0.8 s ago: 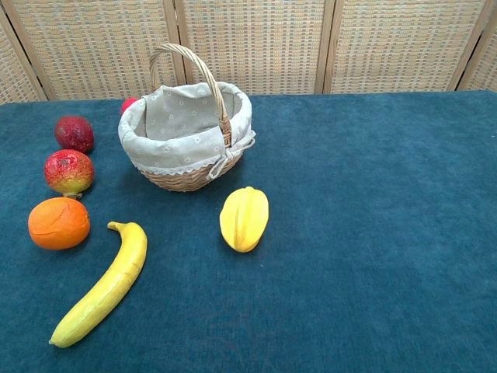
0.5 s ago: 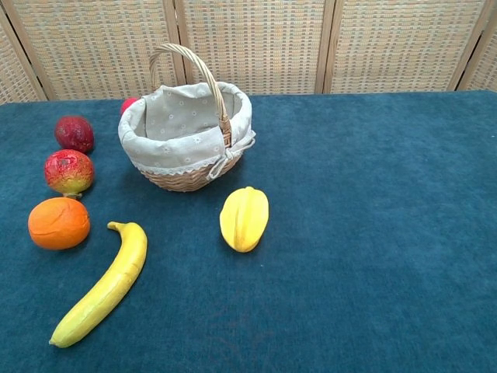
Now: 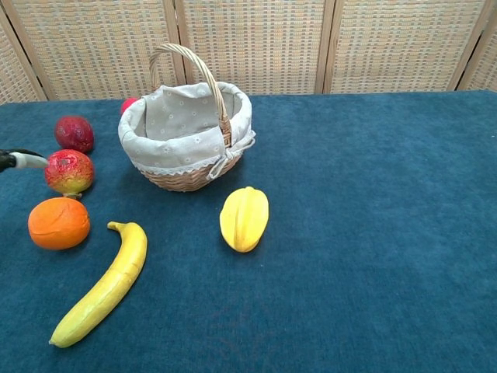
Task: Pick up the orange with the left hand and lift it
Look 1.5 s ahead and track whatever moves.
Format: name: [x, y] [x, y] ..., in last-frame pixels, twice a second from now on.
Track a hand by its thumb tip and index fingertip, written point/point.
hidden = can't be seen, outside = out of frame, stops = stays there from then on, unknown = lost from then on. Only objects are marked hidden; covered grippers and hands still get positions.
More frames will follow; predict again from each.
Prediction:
orange: [59, 223] [54, 227] [82, 137] [105, 65]
left robot hand: [0, 204]/[47, 163] [61, 259]/[88, 218] [96, 169]/[113, 125] [124, 96]/[134, 50]

